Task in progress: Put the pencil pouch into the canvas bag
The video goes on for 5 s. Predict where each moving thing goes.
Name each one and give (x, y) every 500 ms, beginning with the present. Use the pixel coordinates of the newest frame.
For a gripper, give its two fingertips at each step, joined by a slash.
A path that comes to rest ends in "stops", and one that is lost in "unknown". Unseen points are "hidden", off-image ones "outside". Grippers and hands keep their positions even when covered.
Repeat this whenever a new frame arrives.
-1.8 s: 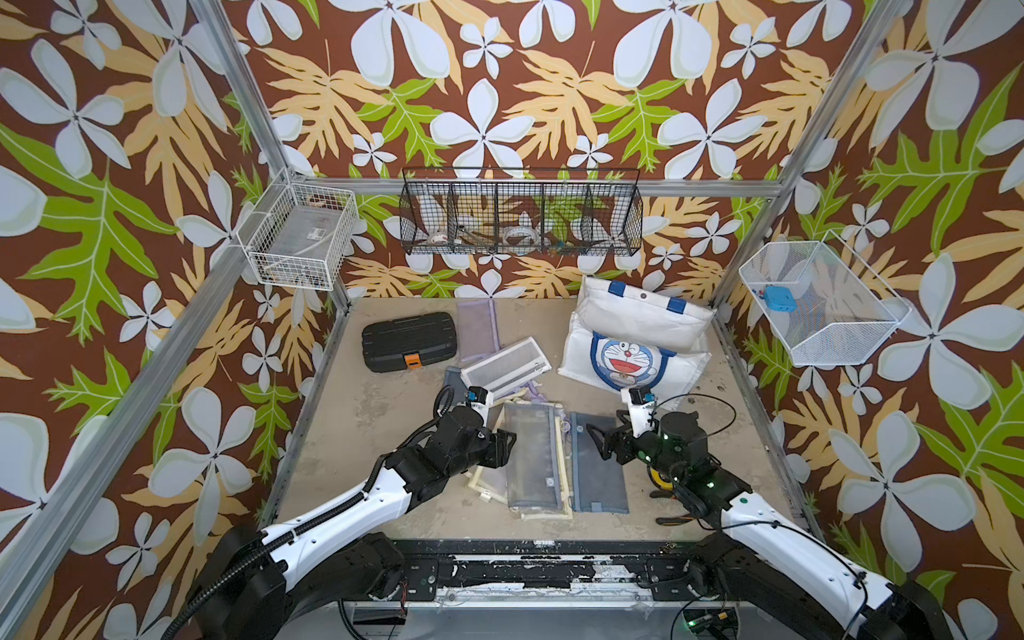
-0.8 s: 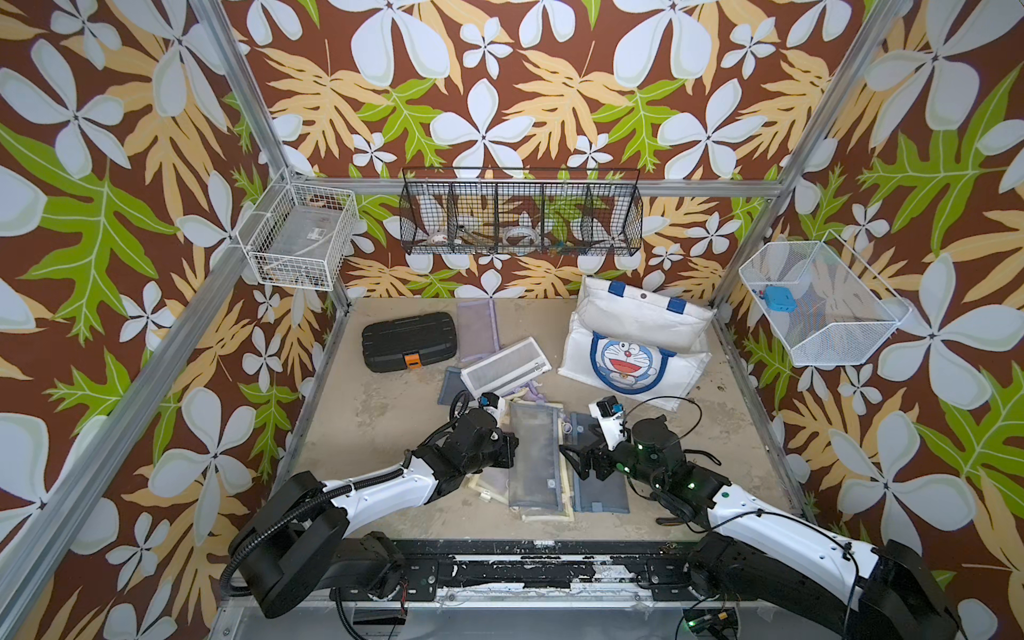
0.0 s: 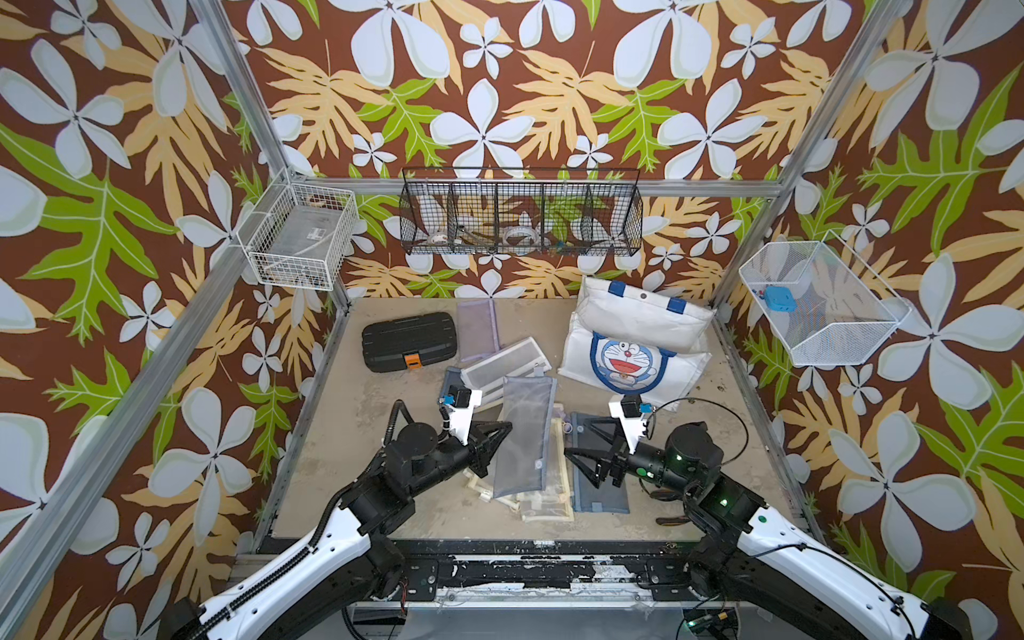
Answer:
grey mesh pouch: (525, 437) (540, 444) (551, 448) (571, 391) (630, 298) (632, 313) (634, 325) hidden hidden hidden hidden
robot's left gripper: (510, 425)/(511, 426) (522, 440)/(522, 442) (525, 441)/(526, 443) (507, 410)/(525, 433) (495, 422)/(523, 439) (497, 425)/(524, 444) (501, 425)/(530, 441) (526, 432)/(551, 440) (566, 449)/(589, 454) (568, 453)/(590, 454) (584, 459)/(585, 459)
robot's right gripper: (565, 451)/(584, 423) (567, 442)/(574, 411) (573, 444)/(574, 426) (581, 390)/(582, 388) (622, 278)/(623, 277) (649, 307)/(650, 306) (634, 322)/(653, 304) (619, 329)/(656, 308) (615, 404)/(649, 388) (617, 422)/(652, 410) (619, 425)/(652, 415)

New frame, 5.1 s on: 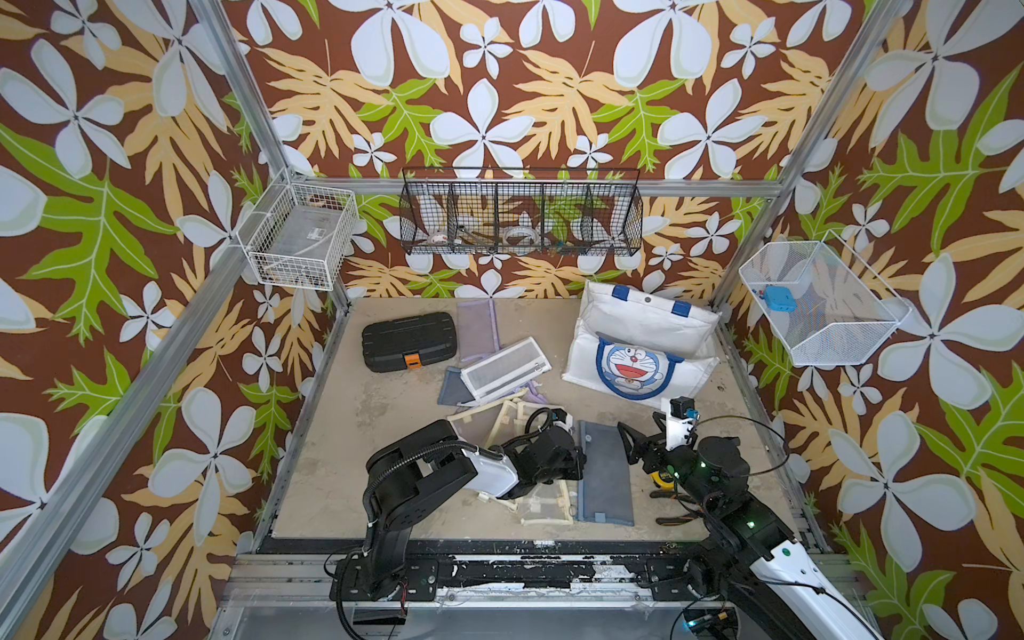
blue mesh pouch: (605, 472) (584, 451) (564, 430) (558, 425) (558, 428) (558, 431) (565, 409) (585, 357) (613, 305) (631, 296) (638, 310)
cream mesh pouch: (544, 472) (547, 464) (550, 455) (550, 453) (550, 453) (550, 453) (552, 455) (559, 459) (572, 474) stops
robot's left gripper: (583, 459)/(585, 459) (581, 450)/(583, 450) (540, 415)/(541, 416) (537, 418)/(538, 419) (533, 417)/(535, 419) (532, 420)/(533, 422) (526, 412)/(538, 422) (496, 414)/(526, 422) stops
robot's right gripper: (619, 425)/(652, 415) (615, 424)/(646, 412) (590, 435)/(610, 414) (577, 433)/(587, 409) (570, 426)/(576, 412) (572, 414)/(579, 402) (575, 399)/(576, 398) (587, 355)/(588, 354) (611, 284)/(613, 283) (634, 291)/(635, 290) (632, 282)/(633, 280)

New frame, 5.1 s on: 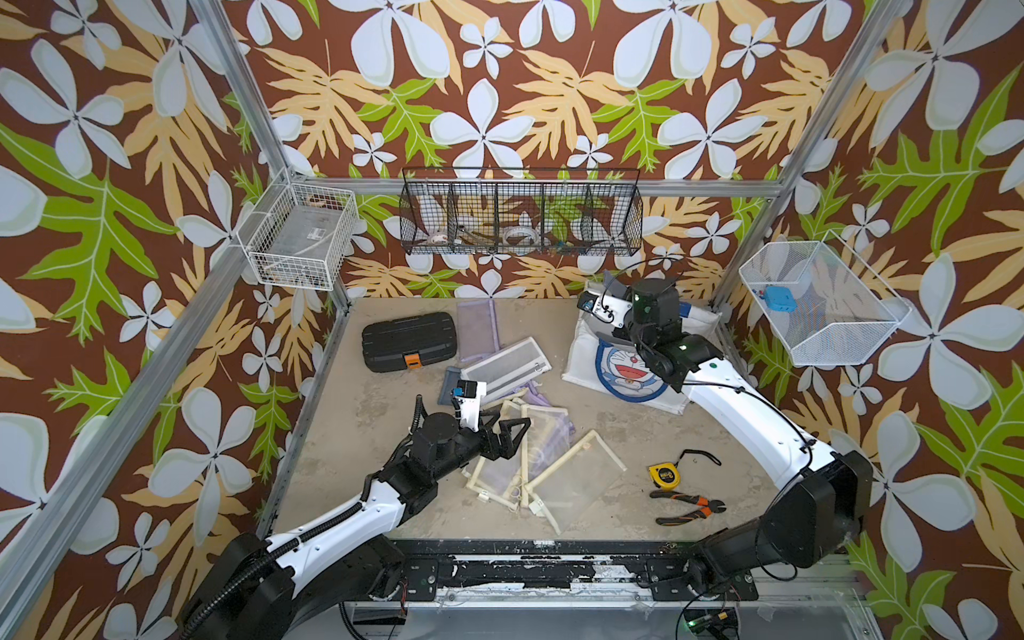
cream mesh pouch: (576, 480) (576, 480) (576, 480) (576, 480) (576, 480) (576, 480) (576, 480) (578, 481) (581, 482) (569, 435) (566, 411)
robot's left gripper: (500, 413)/(528, 421) (502, 412)/(530, 421) (505, 409)/(533, 417) (523, 450)/(549, 462) (542, 454)/(565, 468) (544, 462)/(565, 474) (549, 470)/(567, 480) (562, 481)/(567, 484) (566, 475)/(568, 476) (535, 426)/(537, 427) (534, 419)/(535, 420)
robot's right gripper: (627, 297)/(628, 295) (629, 316)/(630, 314) (619, 327)/(629, 303) (606, 350)/(639, 326) (589, 445)/(610, 436) (592, 473)/(610, 470) (589, 477)/(606, 477) (586, 474)/(605, 474) (587, 472)/(609, 471) (582, 444)/(603, 436) (563, 441)/(568, 423)

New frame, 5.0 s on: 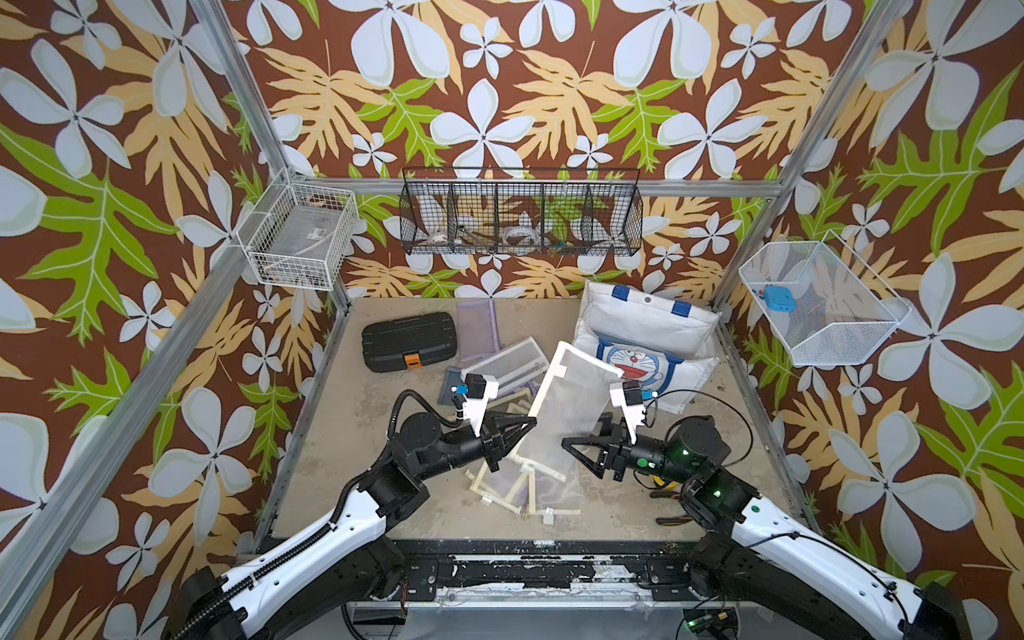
cream mesh pouch: (566, 411) (566, 405) (576, 346) (606, 301) (637, 321) (640, 325) stops
cream mesh pouch: (554, 464) (554, 464) (554, 464) (554, 464) (554, 464) (554, 464) (554, 464) (554, 464) (557, 465) (561, 455) (557, 434)
robot's left gripper: (534, 419)/(535, 420) (532, 422)/(535, 425) (506, 413)/(534, 429) (504, 417)/(531, 433) (509, 408)/(535, 425) (510, 406)/(538, 423) (517, 437)/(542, 444) (520, 451)/(540, 452) (532, 456)/(545, 455) (546, 448)/(547, 448) (535, 421)/(537, 422)
robot's right gripper: (563, 441)/(568, 423) (566, 429)/(567, 428) (582, 348)/(583, 347) (624, 300)/(625, 299) (652, 324)/(653, 323) (646, 334)/(672, 315) (616, 377)/(648, 360) (588, 445)/(609, 436) (569, 462)/(589, 454) (564, 459)/(583, 447) (575, 444)/(591, 418)

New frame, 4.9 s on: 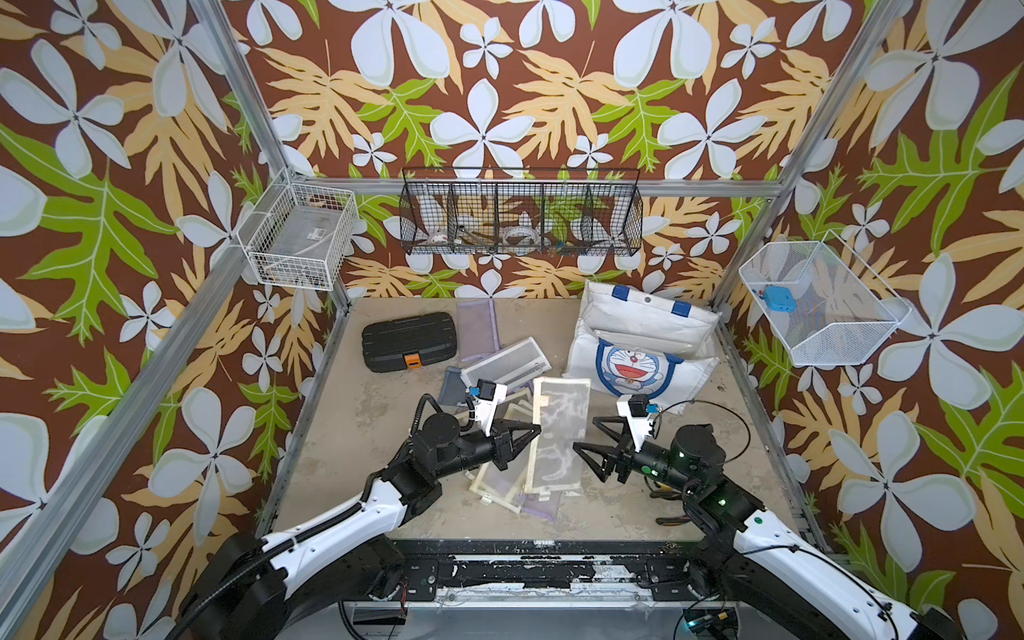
cream mesh pouch: (558, 435) (554, 427) (563, 440) (578, 404) (606, 320) (626, 316) (637, 330) (640, 334) stops
robot's left gripper: (538, 427)/(539, 428) (530, 424)/(531, 426) (537, 435)/(538, 437) (514, 412)/(534, 429) (490, 418)/(521, 426) (497, 425)/(527, 432) (503, 416)/(533, 426) (496, 417)/(529, 424) (482, 439)/(512, 443) (484, 454)/(507, 456) (495, 463)/(514, 463)
robot's right gripper: (574, 445)/(592, 422) (576, 447)/(588, 415) (574, 442)/(576, 433) (583, 414)/(584, 413) (610, 330)/(611, 329) (621, 301)/(622, 300) (638, 331)/(647, 315) (627, 317)/(656, 293) (577, 440)/(599, 422) (541, 471)/(559, 457) (525, 472)/(539, 461)

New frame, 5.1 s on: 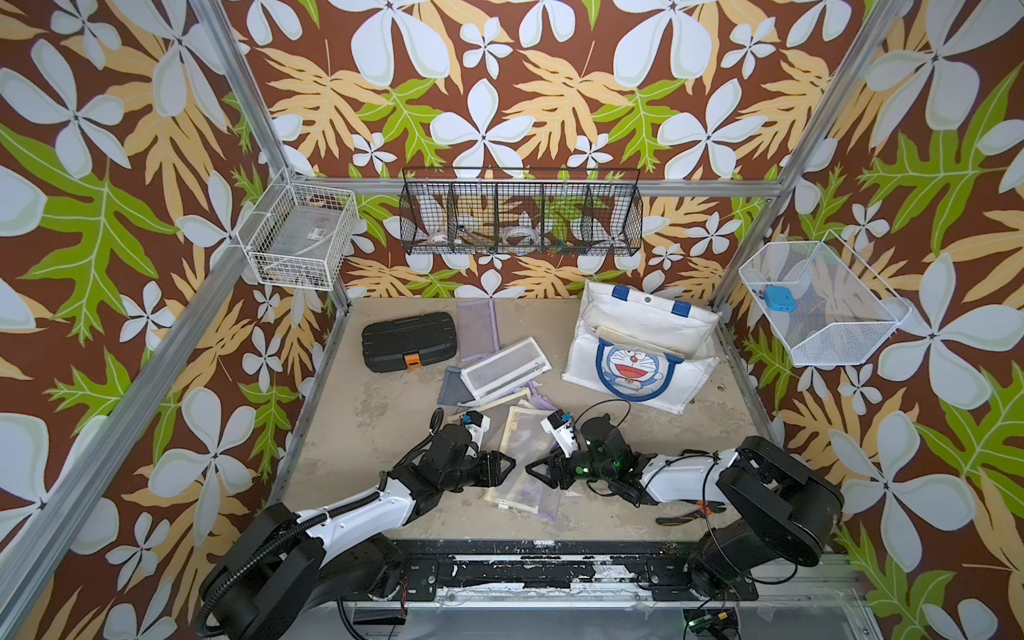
cream mesh pouch: (525, 459) (533, 451) (560, 410) (592, 321) (640, 285) (648, 325) stops
robot's left gripper: (497, 463)/(515, 464) (507, 451)/(520, 452) (495, 437)/(515, 439) (497, 436)/(516, 439) (507, 425)/(527, 431) (510, 421)/(530, 428) (505, 421)/(527, 428) (487, 427)/(516, 431) (474, 438)/(507, 441) (474, 455)/(498, 454) (485, 454)/(496, 453)
robot's right gripper: (527, 470)/(537, 462) (538, 457)/(538, 456) (564, 421)/(565, 420) (605, 321)/(606, 320) (649, 292)/(651, 291) (648, 323)/(650, 321) (645, 324)/(665, 308) (610, 355)/(644, 340) (553, 467)/(573, 453) (529, 472)/(545, 460) (513, 473)/(525, 463)

